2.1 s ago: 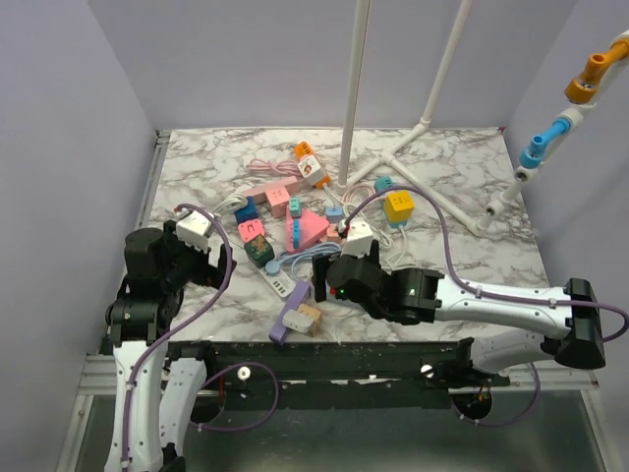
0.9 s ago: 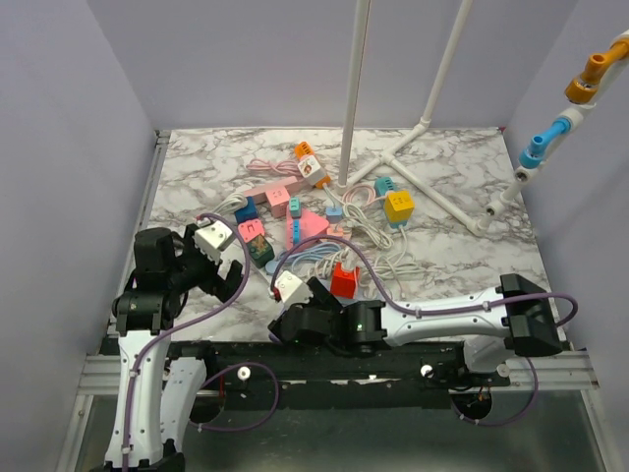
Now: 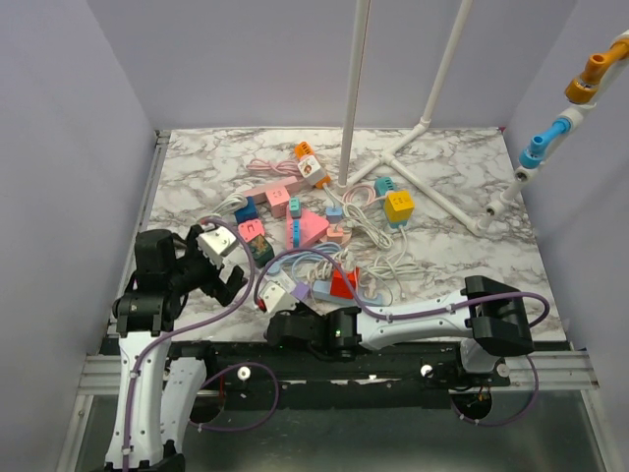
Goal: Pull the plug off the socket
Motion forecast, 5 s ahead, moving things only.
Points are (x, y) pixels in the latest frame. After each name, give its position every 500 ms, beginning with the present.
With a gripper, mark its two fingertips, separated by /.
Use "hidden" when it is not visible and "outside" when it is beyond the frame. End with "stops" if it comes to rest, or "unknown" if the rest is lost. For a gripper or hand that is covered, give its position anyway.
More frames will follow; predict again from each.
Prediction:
purple power strip: (290, 312) (279, 297) (278, 295) (279, 293) (279, 291) (279, 287) (279, 283) stops
robot's left gripper: (221, 251)/(247, 279) (232, 259)/(253, 290) (245, 281)/(257, 314) (256, 285)/(267, 318) (263, 297)/(267, 307) (266, 291)/(271, 301) (256, 291)/(261, 301) (249, 288)/(255, 298) stops
robot's right gripper: (293, 320)/(298, 313) (286, 295)/(292, 290) (284, 292)/(290, 288) (286, 296)/(292, 291) (287, 299)/(293, 295) (294, 295)/(300, 291) (298, 289)/(305, 286) (333, 263)/(340, 261) (426, 256)/(433, 259) (441, 264)/(462, 283) (410, 256)/(435, 271)

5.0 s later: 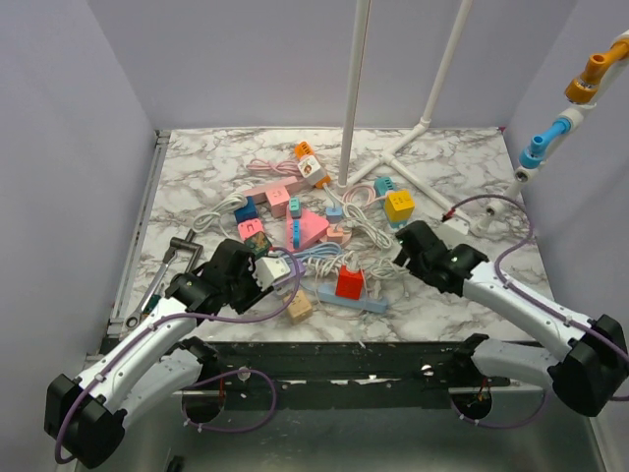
robot's right gripper: (404, 258)/(431, 272) (318, 302)/(355, 292) (289, 318)/(323, 298) (277, 324)/(308, 301) (275, 314)/(306, 294) (281, 310)/(312, 290) (283, 313)/(310, 295) (285, 316)/(305, 302) (325, 283)/(350, 277) (430, 244)/(451, 259) (476, 265)/(489, 285)

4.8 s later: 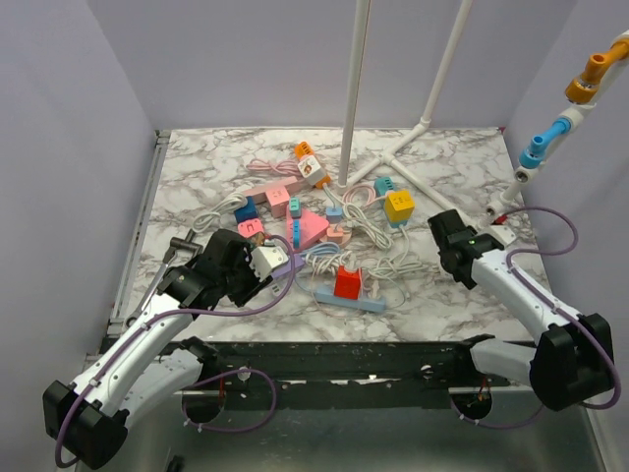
purple power strip: (276, 272) (276, 272) (276, 272) (276, 274) (275, 277) (269, 281) (271, 280) (271, 278) (268, 278) (267, 275) (260, 279)
robot's left gripper: (250, 281)/(257, 291) (251, 281)/(257, 291) (252, 282)/(258, 292) (252, 279)/(260, 291) (246, 266)/(266, 296) (238, 257)/(258, 292) (241, 258)/(259, 294) (246, 259)/(262, 296) (251, 265)/(267, 302) (262, 260)/(276, 298) (286, 267)/(290, 307)
robot's right gripper: (457, 258)/(473, 276) (473, 269)/(485, 289) (462, 251)/(483, 280) (389, 249)/(424, 265) (330, 269)/(367, 276) (317, 281)/(352, 284) (334, 287)/(369, 291) (327, 279)/(361, 283) (334, 282)/(360, 283) (333, 275)/(359, 277) (325, 277)/(351, 277)

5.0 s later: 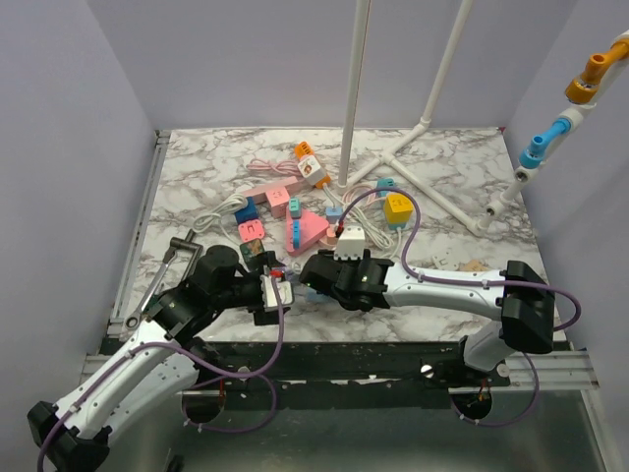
purple power strip: (259, 279) (250, 283) (248, 284) (247, 284) (247, 284) (246, 285) (244, 288) stops
robot's left gripper: (285, 267)/(290, 307) (307, 280)/(303, 318) (310, 284)/(307, 316) (309, 290)/(306, 313) (312, 293)/(311, 304) (311, 296)/(309, 306) stops
robot's right gripper: (325, 277)/(351, 277) (321, 282)/(346, 282) (320, 282)/(346, 282) (320, 283)/(345, 283) (320, 283)/(345, 283) (319, 282)/(344, 282) (319, 281)/(344, 280) (317, 280)/(341, 279) (317, 282)/(340, 282) (313, 278)/(341, 278) (312, 284)/(343, 283)

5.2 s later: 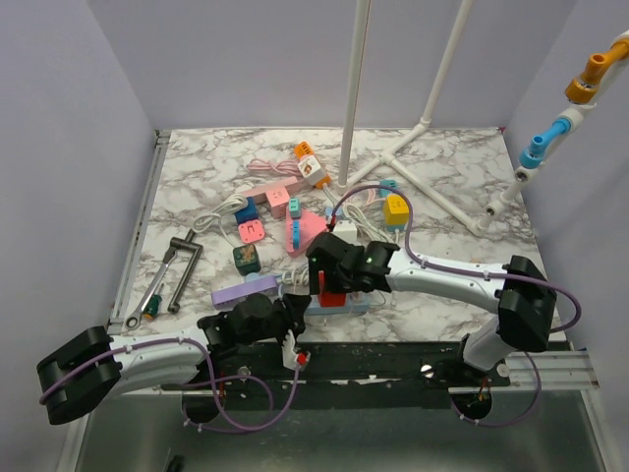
purple power strip: (244, 291) (243, 292) (243, 292) (243, 291) (246, 289) (248, 289) (254, 285) (266, 279) (270, 280) (260, 295) (253, 309)
red cube adapter: (331, 291) (330, 292) (329, 291) (330, 289) (332, 290) (335, 288) (338, 281) (343, 271) (334, 271) (322, 276) hidden
white plug with coiled cord: (304, 277) (302, 277) (302, 275) (302, 273) (305, 274) (306, 273) (310, 267) (317, 258) (309, 257) (293, 268) (290, 276)
dark green cube adapter: (247, 260) (247, 260) (247, 260) (247, 260) (247, 260) (247, 260) (249, 258) (255, 254) stops
robot's left gripper: (309, 298)/(305, 306) (307, 299)/(303, 306) (307, 300)/(303, 306) (308, 297)/(303, 304) (307, 300)/(302, 307) (313, 302)/(308, 309) (311, 302)/(306, 309) (313, 297)/(296, 322) (288, 284)/(280, 319) (263, 244)/(281, 282) (283, 262)/(290, 305)
robot's right gripper: (312, 287)/(344, 285) (312, 292)/(338, 288) (315, 289)/(338, 286) (317, 284)/(340, 282) (316, 286)/(339, 284) (322, 289)/(346, 286) (317, 261)/(341, 259) (327, 262)/(351, 259) (322, 263)/(345, 255) (301, 286)/(321, 268) (313, 299)/(329, 275)

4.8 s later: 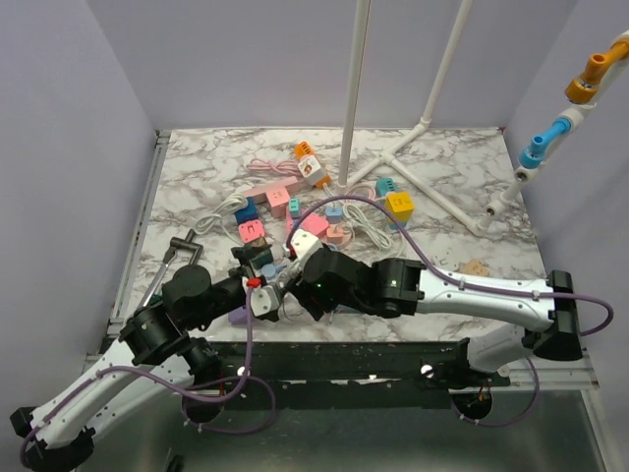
purple power strip: (252, 307) (254, 310) (254, 316) (248, 320) (248, 308) (260, 299) (261, 297) (255, 297) (254, 286) (252, 279) (250, 272)
red cube adapter: hidden hidden hidden hidden (312, 296) (305, 283) (296, 278) (284, 276) (281, 264) (279, 251) (274, 239)
white plug with coiled cord: (289, 273) (291, 278) (292, 282) (290, 282) (303, 268) (296, 263) (285, 262) (273, 261) (268, 248) (266, 234) (262, 225)
robot's left gripper: (273, 247)/(289, 288) (296, 272)/(295, 316) (295, 252)/(300, 295) (303, 274)/(302, 293) (305, 270)/(305, 274) (294, 259)/(295, 263) (282, 256)/(284, 261) (270, 254)/(272, 260) (264, 240)/(266, 245) (262, 225)/(265, 230) (256, 217)/(260, 221)
robot's right gripper: (302, 299)/(320, 277) (308, 300)/(322, 275) (306, 307)/(318, 281) (303, 307)/(315, 281) (298, 295)/(323, 259) (325, 289)/(352, 262) (303, 294)/(324, 269) (305, 273)/(317, 258) (292, 270)/(292, 261) (285, 267)/(282, 260) (276, 254)/(275, 249)

